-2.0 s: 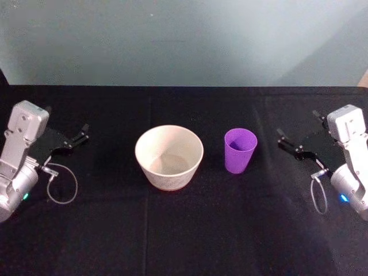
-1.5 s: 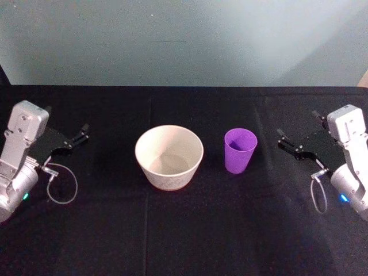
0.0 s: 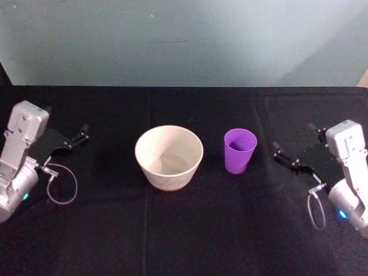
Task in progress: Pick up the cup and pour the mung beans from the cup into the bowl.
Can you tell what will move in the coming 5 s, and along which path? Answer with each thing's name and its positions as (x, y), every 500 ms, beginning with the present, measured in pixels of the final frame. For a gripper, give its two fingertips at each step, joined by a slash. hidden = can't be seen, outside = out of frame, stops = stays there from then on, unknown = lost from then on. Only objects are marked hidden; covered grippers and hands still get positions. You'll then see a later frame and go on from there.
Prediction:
purple cup: (239, 150) (239, 150) (239, 150) (239, 150) (239, 150) (239, 149) (240, 147) (240, 145) (244, 134) (246, 128) (246, 128)
robot's right gripper: (276, 146)/(309, 128) (251, 161)/(283, 142) (233, 164)/(263, 146) (227, 157)/(256, 142) (222, 155)/(250, 140) (219, 152)/(247, 136) (218, 150)/(245, 136) (222, 146)/(243, 135) (227, 131)/(249, 118) (228, 127)/(251, 114) (228, 127)/(251, 114)

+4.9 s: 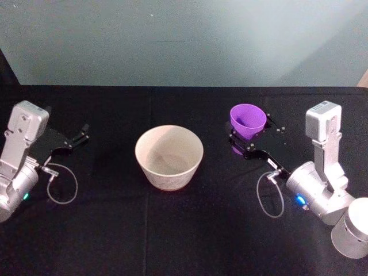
purple cup: (246, 128) (246, 128) (246, 128) (246, 128) (246, 128) (246, 128) (246, 128) (246, 128) (245, 128) (239, 125) (224, 121)
robot's right gripper: (228, 127)/(251, 114) (228, 127)/(250, 114) (228, 127)/(250, 114) (228, 127)/(250, 115) (228, 127)/(250, 114) (228, 127)/(250, 114) (228, 127)/(250, 114) (228, 127)/(250, 114) (228, 127)/(250, 114) (223, 129)/(245, 112) (211, 128)/(229, 105)

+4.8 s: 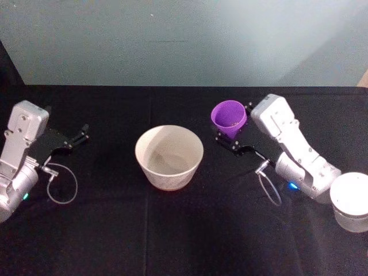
purple cup: (230, 122) (215, 119) (205, 119) (197, 122) (195, 123) (193, 124) (191, 124) (190, 125) stops
mung beans: (233, 130) hidden hidden hidden hidden hidden hidden hidden hidden (184, 136) (181, 139)
robot's right gripper: (215, 129)/(235, 108) (202, 128)/(217, 102) (193, 130)/(202, 103) (186, 135)/(189, 107) (183, 136)/(183, 109) (183, 135)/(181, 109) (182, 137)/(178, 111) (182, 136)/(176, 111) (181, 137)/(176, 112) stops

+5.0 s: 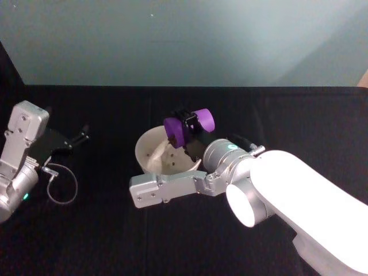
mung beans: (181, 139) (178, 146) (176, 150) (174, 154) (172, 157) (171, 159) (170, 160) (169, 162) stops
robot's right gripper: (182, 138)/(175, 114) (182, 138)/(174, 113) (182, 137)/(175, 113) (181, 138)/(174, 113) (180, 140)/(172, 116) (181, 139)/(172, 116) (183, 138)/(173, 115) (182, 138)/(172, 116) (182, 139)/(170, 117) (182, 138)/(170, 117) (182, 137)/(166, 118)

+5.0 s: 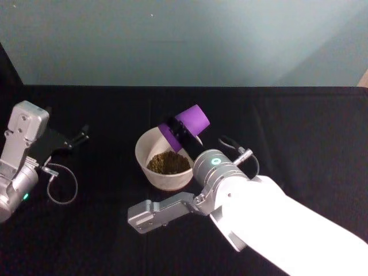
purple cup: (183, 128) (181, 128) (196, 120) (212, 112) (227, 107) (238, 111) (248, 116) (242, 129) (235, 139) stops
robot's right gripper: (182, 137)/(166, 118) (181, 136)/(163, 119) (181, 135)/(160, 121) (187, 123)/(176, 101) (216, 111)/(228, 86) (233, 110)/(258, 93) (230, 116)/(254, 104) (225, 127)/(247, 118) (218, 136)/(239, 127) (216, 138)/(237, 128) (216, 138)/(244, 125)

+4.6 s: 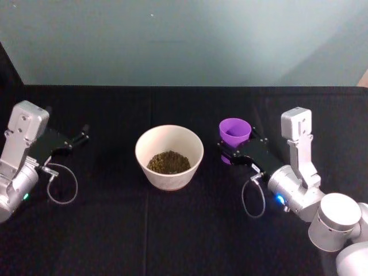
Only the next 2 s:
robot's right gripper: (216, 138)/(238, 128) (217, 136)/(246, 123) (234, 116)/(267, 103) (276, 116)/(311, 105) (273, 137)/(306, 127)

